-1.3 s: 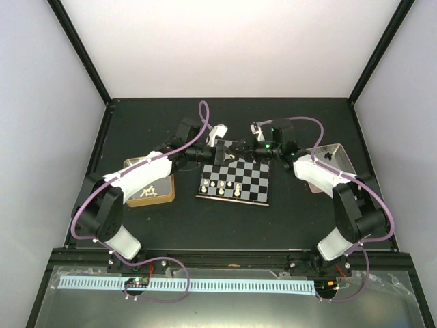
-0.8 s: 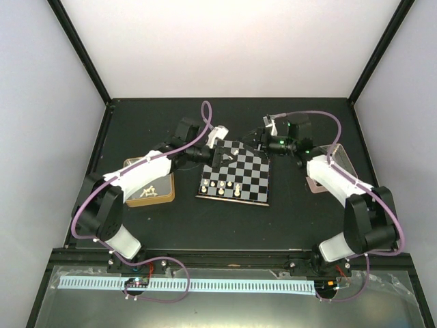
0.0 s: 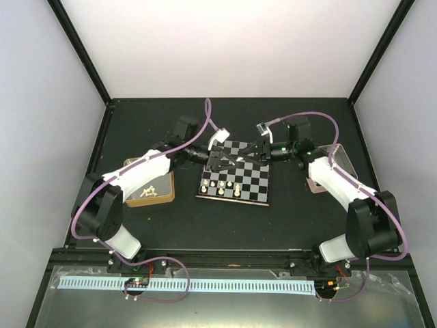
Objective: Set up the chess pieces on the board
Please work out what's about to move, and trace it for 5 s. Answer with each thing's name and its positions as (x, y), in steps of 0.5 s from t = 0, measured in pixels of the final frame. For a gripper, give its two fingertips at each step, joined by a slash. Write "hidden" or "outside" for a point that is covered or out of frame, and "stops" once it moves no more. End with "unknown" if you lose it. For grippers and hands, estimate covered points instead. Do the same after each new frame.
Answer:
white chess piece: (240, 159) hidden hidden hidden hidden hidden hidden hidden (229, 192) stops
robot's left gripper: (238, 164)/(238, 165) (238, 163)/(239, 165) (197, 151)/(210, 157) (158, 154)/(177, 153) (157, 157)/(177, 155) (158, 158)/(178, 156) (157, 158)/(177, 156) (156, 160)/(175, 157) (145, 173)/(163, 165) (137, 181)/(148, 174) (132, 176)/(140, 170)
robot's right gripper: (239, 154)/(240, 156) (239, 155)/(239, 156) (232, 164)/(233, 164) (228, 186)/(230, 185) (227, 187)/(229, 185) (226, 189)/(230, 186) (225, 189)/(229, 186) (226, 191)/(231, 188) (227, 173)/(237, 169) (239, 160)/(249, 159) (243, 157)/(252, 156)

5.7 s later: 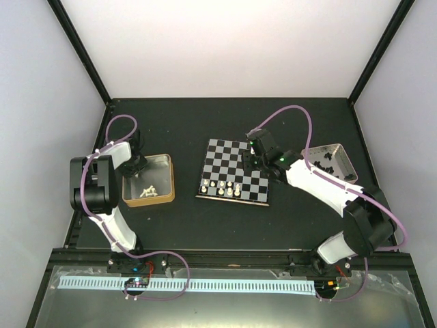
white chess piece: (137, 175) hidden (175, 154) hidden hidden hidden hidden (216, 149) hidden hidden hidden
robot's left gripper: (132, 173)/(134, 171) (141, 172)/(143, 170) (173, 154)/(174, 151) (187, 146)/(186, 142) (187, 145)/(187, 142) (187, 145)/(186, 141) (189, 150)/(188, 138) (177, 158)/(184, 145) (150, 161)/(166, 153) (146, 164)/(163, 156) (146, 164)/(162, 156)
robot's right gripper: (242, 158)/(251, 157) (234, 160)/(242, 159) (204, 158)/(214, 155) (189, 149)/(198, 145) (186, 146)/(188, 145) (186, 145)/(189, 144) (187, 144)/(188, 143) (222, 156)/(222, 155) (211, 183)/(211, 183) (212, 189)/(213, 188) (211, 191)/(214, 189)

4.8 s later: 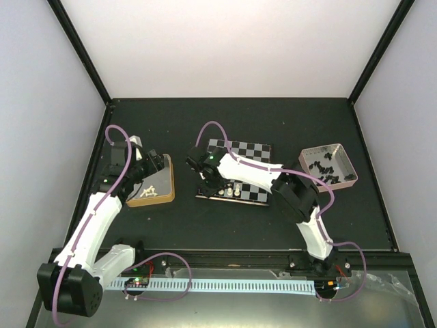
white chess piece: (144, 193) (144, 193) hidden hidden hidden hidden hidden (165, 160) (190, 159) (213, 160) (218, 161)
white chess piece: (152, 189) (152, 189) (152, 189) (154, 187) (165, 178) (161, 179) (154, 182) (151, 185) stops
robot's left gripper: (146, 164)/(162, 156) (143, 166)/(161, 157) (145, 188)/(158, 182) (150, 191)/(157, 188) (148, 176)/(159, 171) (146, 171)/(156, 163) (146, 175)/(150, 172) (147, 169)/(150, 167) (196, 166)/(199, 166) (213, 166)/(215, 166) (215, 165)/(216, 166)
robot's right gripper: (212, 190)/(213, 190) (209, 190)/(216, 186) (210, 177)/(218, 173) (216, 168)/(223, 165) (217, 166)/(224, 164) (218, 167)/(224, 164) (218, 168)/(225, 165) (217, 164)/(223, 162) (216, 160)/(225, 163) (215, 153)/(221, 155) (216, 158)/(219, 159)

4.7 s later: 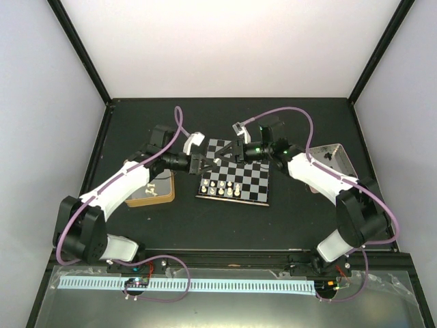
white chess piece: (216, 161) (219, 161) (221, 162) hidden hidden hidden hidden (244, 194) stops
robot's left gripper: (214, 165)/(216, 166) (215, 166)/(217, 166) (210, 163)/(218, 165) (167, 154)/(184, 153) (140, 156)/(163, 150) (140, 157)/(163, 151) (142, 158)/(164, 152) (146, 179)/(159, 173) (147, 190)/(158, 183) (149, 184)/(157, 179) (151, 179)/(155, 178)
robot's right gripper: (216, 155)/(220, 157) (217, 161)/(219, 161) (225, 159)/(226, 159) (246, 175)/(248, 175) (245, 192)/(247, 192) (244, 194)/(246, 193) (241, 195)/(249, 192) (239, 178)/(249, 175) (239, 176)/(249, 173) (240, 173)/(248, 171) (239, 172)/(247, 169)

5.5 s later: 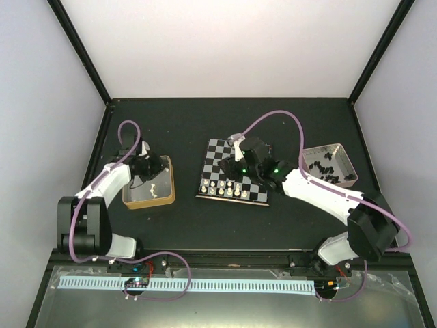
white chess piece: (166, 169) (187, 166) hidden hidden hidden hidden hidden hidden (263, 197) stops
robot's left gripper: (162, 169)/(165, 166) (185, 165)/(186, 162) (196, 166)/(196, 162) (197, 167)/(197, 163) (197, 171)/(198, 161) (181, 164)/(188, 153) (165, 164)/(177, 156) (164, 166)/(176, 157) (154, 168)/(168, 158) (146, 188)/(159, 179) (149, 189)/(157, 185)
robot's right gripper: (219, 164)/(228, 160) (198, 164)/(209, 158) (194, 167)/(202, 163) (195, 168)/(200, 165) (199, 165)/(201, 163) (241, 161)/(243, 161) (261, 193)/(264, 192) (262, 197)/(265, 197) (259, 196)/(268, 195) (253, 178)/(262, 177) (252, 173)/(258, 172)

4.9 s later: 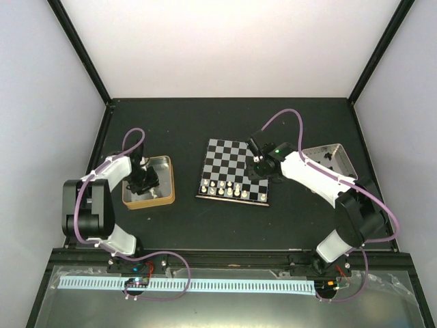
white chess pawn: (152, 189) (152, 189) (150, 187) (156, 181) (174, 165) (191, 152) (199, 152) hidden hidden hidden (199, 153)
robot's left gripper: (149, 191)/(158, 186) (149, 189)/(154, 187) (145, 188)/(153, 185) (147, 186)/(150, 185) (158, 164)/(161, 162) (192, 152)/(193, 149) (200, 151)/(200, 148) stops
robot's right gripper: (252, 174)/(259, 173) (251, 172)/(257, 171) (251, 171)/(256, 171) (250, 171)/(256, 170) (230, 156)/(240, 154) (198, 155)/(208, 150) (198, 153)/(204, 151) (197, 151)/(202, 149) (197, 151)/(202, 149) (197, 154)/(202, 151) (198, 158)/(205, 153)

